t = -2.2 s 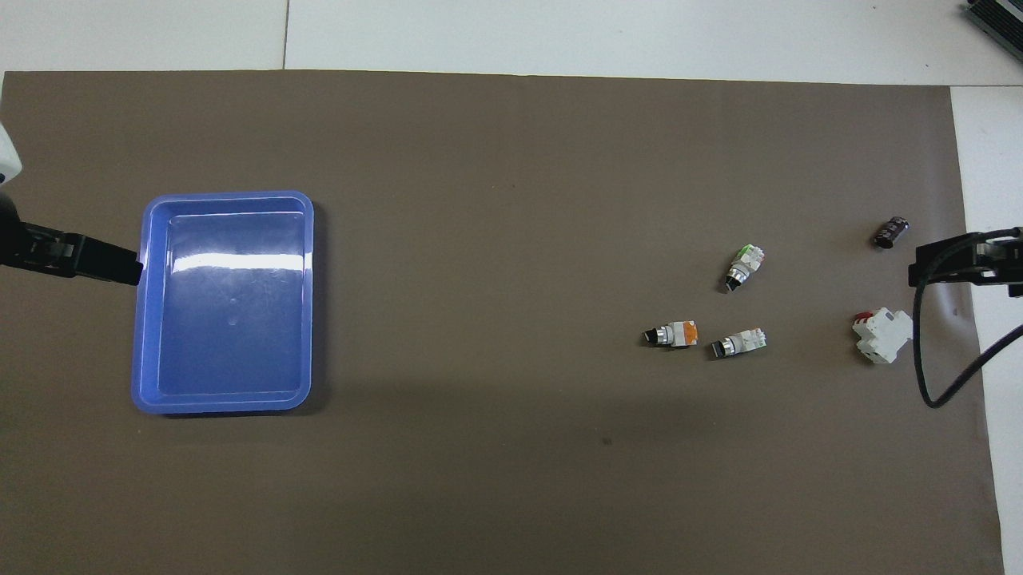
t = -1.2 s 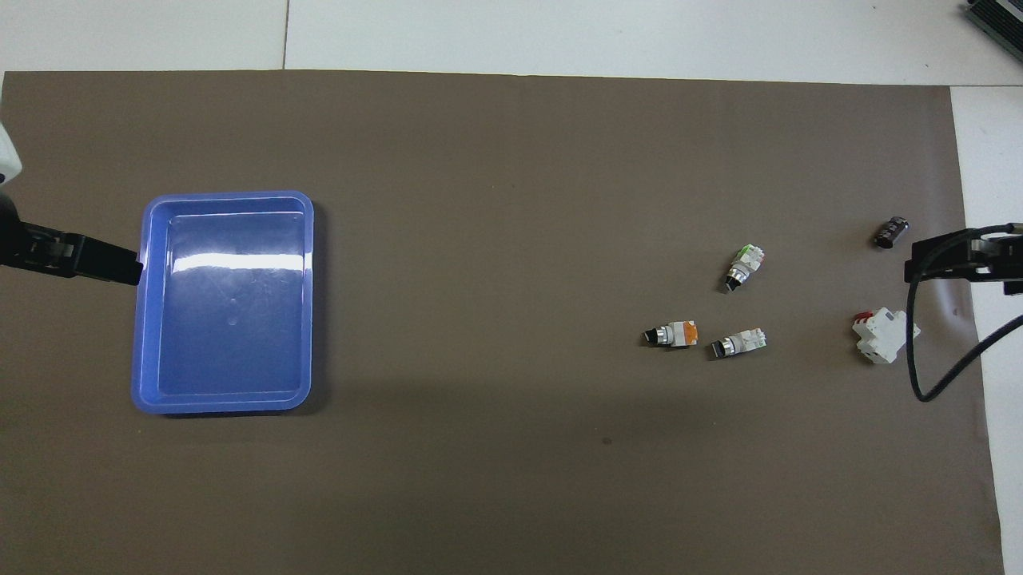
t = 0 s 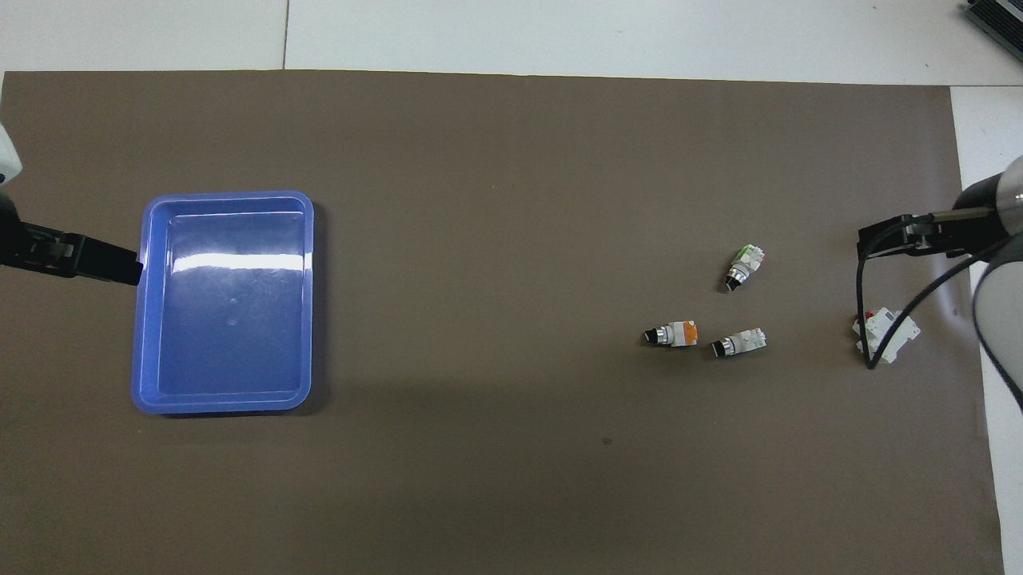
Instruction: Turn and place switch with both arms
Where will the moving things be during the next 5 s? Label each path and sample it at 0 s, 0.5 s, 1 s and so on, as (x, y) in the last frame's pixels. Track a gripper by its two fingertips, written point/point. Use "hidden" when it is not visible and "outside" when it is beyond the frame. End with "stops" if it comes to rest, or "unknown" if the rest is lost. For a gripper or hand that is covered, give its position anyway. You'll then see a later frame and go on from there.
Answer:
orange and white rotary switch with black knob: (673, 334) (673, 334) (673, 334) (673, 334) (672, 331) (668, 328) (618, 325) (542, 320) (495, 331) (467, 343) (467, 343)
robot's left gripper: (132, 273)/(40, 258) (132, 273)/(40, 258) (132, 273)/(40, 258) (132, 273)/(40, 258) (132, 273)/(40, 258) (132, 273)/(40, 258) (132, 273)/(40, 258) (132, 274)/(41, 260) (149, 278)/(59, 262) (209, 276)/(134, 301) (287, 303)/(235, 372)
robot's right gripper: (953, 246)/(868, 250) (846, 245)/(790, 280) (728, 277)/(709, 333) (698, 296)/(690, 352) (689, 297)/(683, 346) (679, 312)/(677, 337) (626, 313)/(625, 338) (534, 303)/(531, 333) (479, 320)/(477, 357) (470, 323)/(467, 360) (470, 323)/(466, 360)

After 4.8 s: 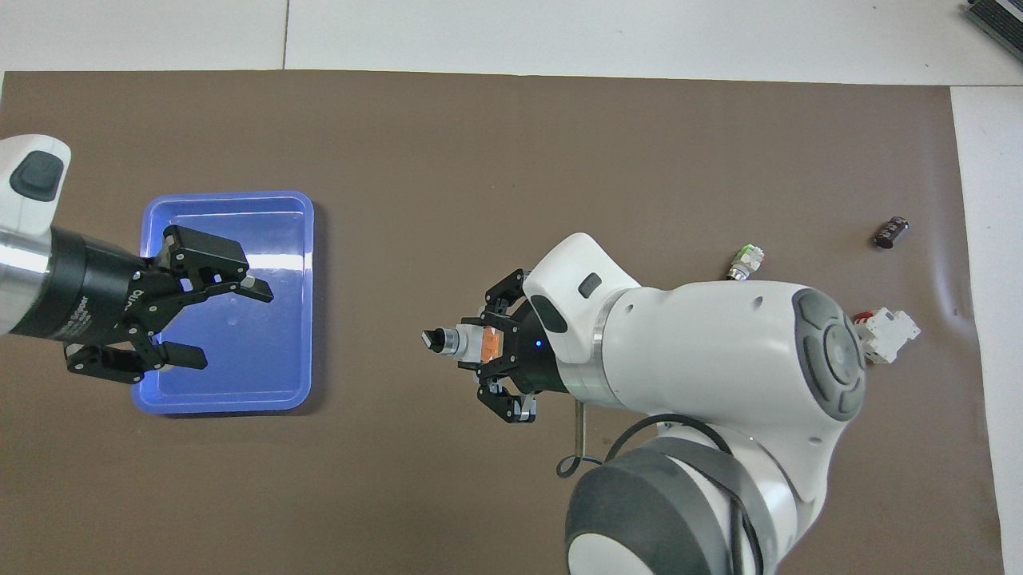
orange and white rotary switch with black knob: (467, 343) (467, 343) (466, 344) (459, 348) (459, 348) (459, 350) (459, 350) (459, 350) (456, 351) (448, 355) (444, 356)
robot's left gripper: (264, 293)/(202, 354) (342, 324)/(299, 396) (411, 325)/(374, 395) (418, 318)/(394, 369) (428, 327)/(409, 366) (428, 338)/(419, 356) (426, 341)/(422, 349) (427, 342)/(421, 347) (426, 346)/(420, 345) (414, 355)/(409, 348) (407, 357)/(403, 348)
robot's right gripper: (470, 323)/(466, 360) (470, 323)/(466, 360) (470, 323)/(466, 360) (464, 328)/(461, 365) (463, 329)/(460, 366) (463, 329)/(460, 366) (462, 329)/(460, 367) (462, 330)/(460, 367) (461, 331)/(458, 368) (451, 335)/(449, 372) (448, 336)/(445, 372)

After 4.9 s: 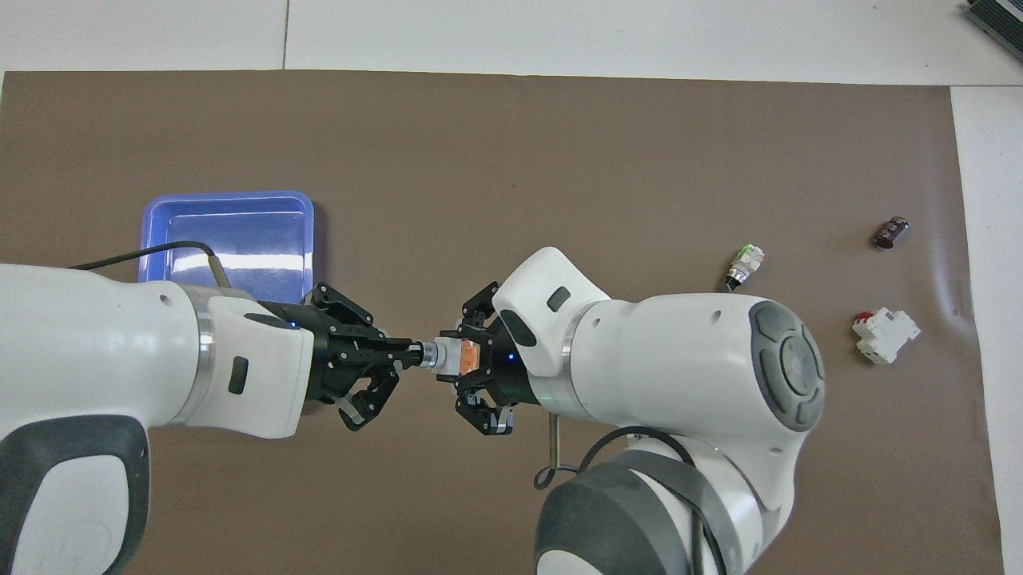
orange and white rotary switch with black knob: (444, 356) (441, 356) (419, 348) (382, 337) (267, 353) (198, 358) hidden hidden hidden hidden hidden
robot's left gripper: (408, 356)/(404, 348) (404, 357)/(401, 349) (388, 353)/(385, 345) (348, 340)/(344, 331) (241, 353)/(237, 345) (173, 356)/(170, 348) (211, 334)/(209, 328) (226, 341)/(225, 335) (254, 362)/(252, 356) (258, 367)/(255, 361) (259, 374)/(253, 354)
robot's right gripper: (448, 335)/(446, 372) (446, 336)/(444, 373) (451, 328)/(446, 373) (523, 285)/(509, 369) (652, 238)/(630, 319) (757, 188)/(713, 259) (909, 174)/(836, 222) (1021, 238)/(928, 247) outside/(940, 264) outside/(933, 258) outside/(928, 262)

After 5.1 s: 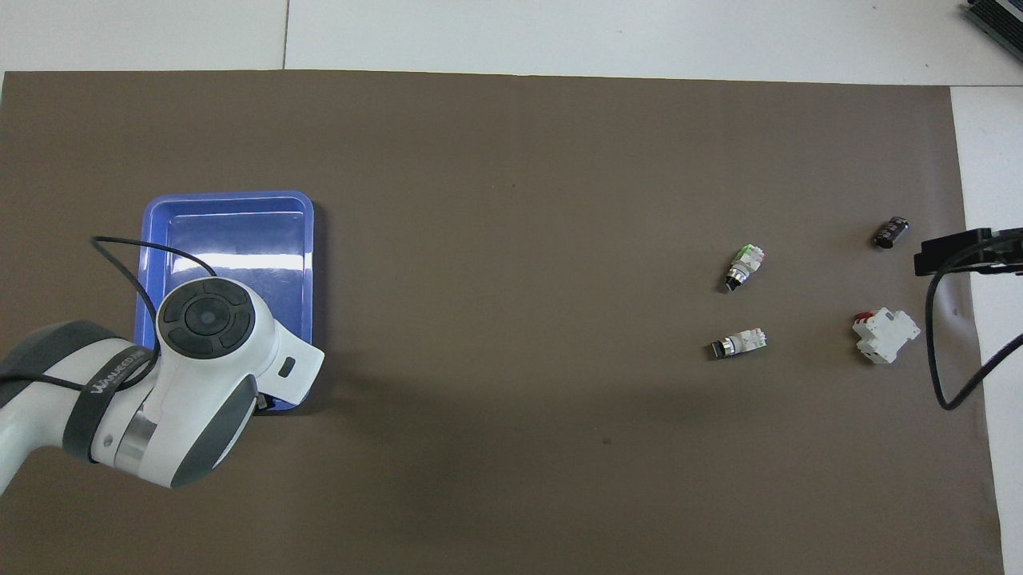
robot's left gripper: (260, 377)/(252, 351) (255, 380)/(232, 320) (248, 359)/(202, 304) (250, 316)/(175, 296) (160, 285)/(73, 278) (86, 282)/outside (90, 311)/outside (87, 305)/outside (90, 309)/outside (74, 312)/outside (67, 303)/outside
robot's right gripper: (1021, 262)/(927, 263) outside/(933, 264) outside/(931, 280) stops

